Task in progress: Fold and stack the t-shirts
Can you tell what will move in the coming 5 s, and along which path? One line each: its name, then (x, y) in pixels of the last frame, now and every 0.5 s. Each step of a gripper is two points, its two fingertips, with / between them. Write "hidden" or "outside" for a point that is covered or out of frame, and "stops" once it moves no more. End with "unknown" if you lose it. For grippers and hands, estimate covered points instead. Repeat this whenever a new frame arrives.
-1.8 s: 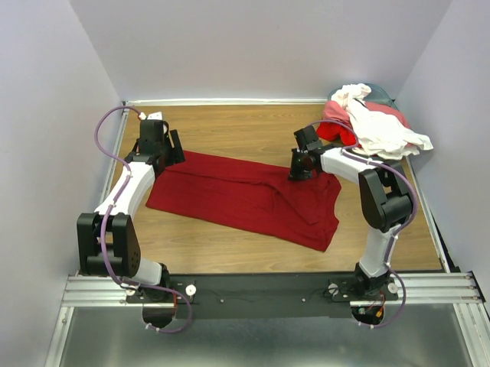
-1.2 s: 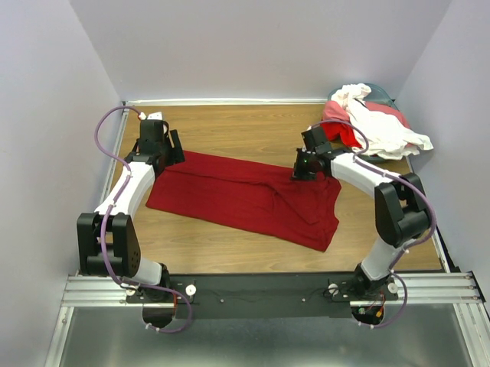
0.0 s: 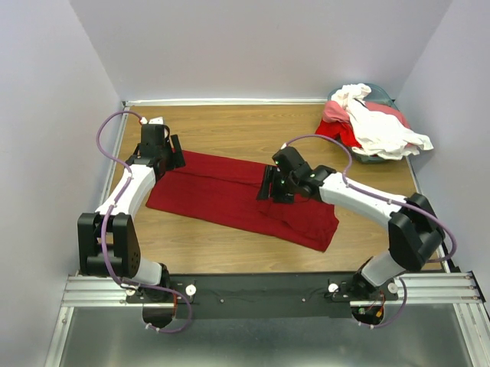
dark red t-shirt: (249, 199) (249, 199) (249, 199) (249, 199) (249, 199) (248, 198) (246, 198) (246, 197) (246, 197) (246, 189) (246, 180)
robot's left gripper: (161, 165)/(181, 161) (183, 154)/(203, 152) (205, 159)/(223, 158) (207, 162)/(225, 160) (203, 168)/(221, 165) (198, 169)/(215, 165) (196, 168)/(214, 165) (197, 154)/(216, 152) (203, 173)/(221, 171) (202, 176)/(220, 174) (199, 189)/(217, 185)
robot's right gripper: (258, 198)/(273, 200) (300, 189)/(314, 196) (332, 177)/(341, 182) (327, 176)/(335, 180) (327, 178)/(327, 178) (331, 178)/(331, 178) (329, 179)/(336, 183) (318, 166)/(329, 172) (300, 188)/(311, 193) (300, 170)/(310, 175) (287, 137)/(297, 141)

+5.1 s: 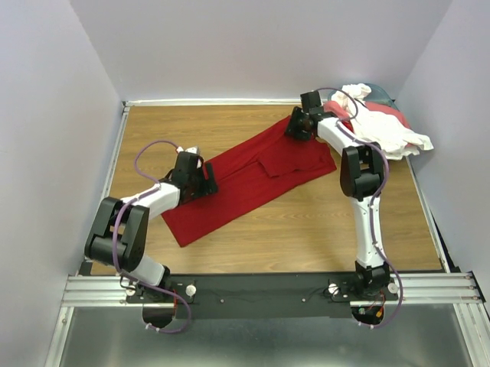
dark red t-shirt: (246, 179) (246, 178) (246, 178) (248, 180) (250, 182) (264, 189) (272, 186) stops
robot's left gripper: (199, 192)/(217, 188) (196, 189)/(214, 184) (217, 205)/(236, 204) (229, 222)/(247, 223) (250, 225)/(268, 227) (290, 230)/(307, 232) (306, 227)/(323, 229) (286, 195)/(303, 199) (233, 217)/(252, 219) (225, 219)/(244, 220) (221, 226)/(241, 226)
robot's right gripper: (285, 134)/(295, 139) (281, 129)/(292, 134) (292, 135)/(304, 139) (294, 161)/(305, 165) (292, 151)/(303, 155) (293, 137)/(304, 141) (290, 131)/(301, 134) (292, 122)/(305, 126) (302, 194)/(316, 198) (301, 240)/(314, 246) (302, 255)/(311, 260)

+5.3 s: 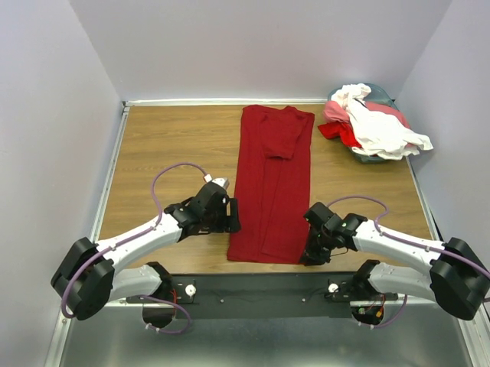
dark red t-shirt: (273, 186) (273, 186) (273, 186) (273, 186) (273, 186) (273, 184) (274, 172) (275, 161) (275, 156) stops
robot's left gripper: (221, 226)/(240, 227) (223, 234)/(239, 235) (220, 257)/(233, 256) (225, 256)/(236, 255) (230, 256)/(234, 256) (233, 254)/(233, 254) (249, 210)/(249, 210) (247, 177)/(247, 177) (248, 163)/(248, 163) (241, 157)/(250, 155) (230, 170)/(246, 167)
robot's right gripper: (300, 261)/(305, 263) (302, 261)/(302, 261) (302, 261)/(302, 261) (304, 259)/(304, 259) (305, 259)/(305, 259) (305, 254)/(305, 254) (302, 221)/(302, 221) (306, 181)/(306, 181) (310, 173)/(310, 173) (305, 161)/(315, 163) (303, 160)/(318, 164)

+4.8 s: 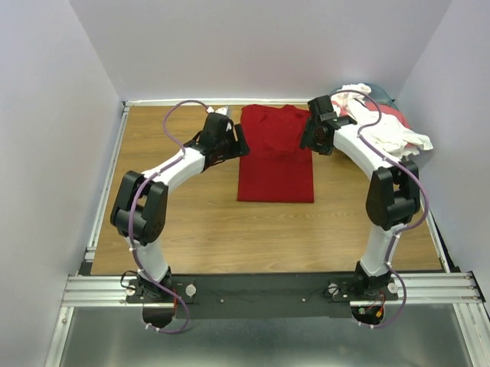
dark red t-shirt: (276, 155) (276, 155) (276, 155) (276, 155) (276, 155) (276, 155) (276, 157) (277, 163) (281, 178) (283, 185) (283, 182)
robot's left gripper: (233, 153)/(249, 150) (229, 191)/(245, 189) (230, 192)/(245, 191) (230, 194)/(246, 192) (232, 199)/(244, 198) (237, 197)/(243, 197) (245, 198)/(245, 198) (246, 201)/(246, 201) (249, 215)/(249, 215) (250, 219)/(250, 219) (254, 206)/(254, 206)
robot's right gripper: (303, 149)/(319, 153) (306, 181)/(320, 185) (306, 195)/(317, 199) (309, 200)/(313, 201) (310, 200)/(311, 200) (310, 200)/(311, 200) (311, 200)/(311, 200) (316, 198)/(316, 198) (327, 208)/(327, 208) (332, 209)/(332, 209) (329, 192)/(329, 192)

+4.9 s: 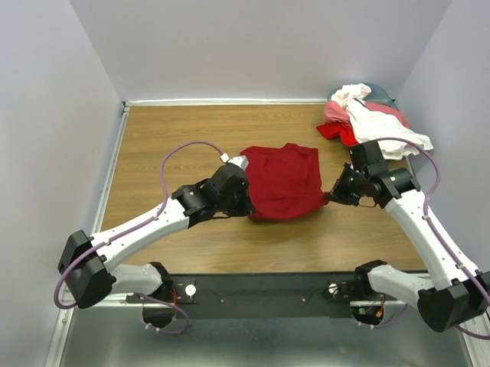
dark red t-shirt: (283, 183) (284, 177) (284, 175) (284, 174) (283, 173) (285, 168) stops
robot's left gripper: (254, 209)/(254, 209) (249, 190)/(249, 190) (247, 176)/(247, 176) (245, 164)/(245, 164) (243, 162)/(243, 162) (230, 133)/(251, 130) (223, 163)/(243, 161) (236, 170)/(254, 167) (241, 175)/(259, 171) (244, 172)/(260, 168) (254, 172)/(258, 171)
robot's right gripper: (328, 197)/(328, 197) (328, 173)/(328, 173) (325, 159)/(325, 159) (320, 150)/(320, 150) (316, 147)/(316, 147) (309, 124)/(325, 131) (295, 149)/(310, 154) (286, 173)/(296, 176) stops

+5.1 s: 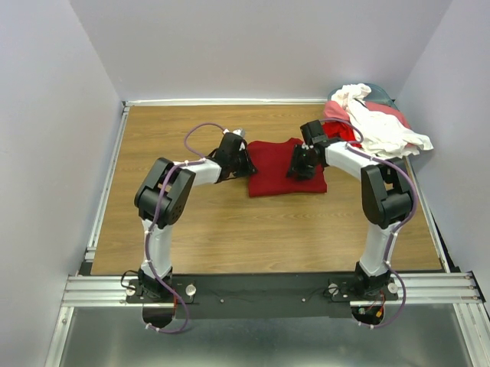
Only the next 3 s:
dark red t-shirt: (285, 168) (255, 161) (220, 153) (176, 141) (156, 139) (152, 139) (152, 139)
robot's left gripper: (256, 171)/(256, 171) (242, 160)/(242, 160) (190, 145)/(190, 145) (144, 137)/(144, 137) (119, 139)/(119, 139) (113, 149)/(128, 138) (113, 141)/(134, 128)
robot's right gripper: (287, 176)/(296, 179) (287, 164)/(300, 169) (291, 162)/(307, 167) (292, 162)/(308, 167) (291, 162)/(307, 167) (290, 161)/(307, 166) (293, 159)/(310, 164)

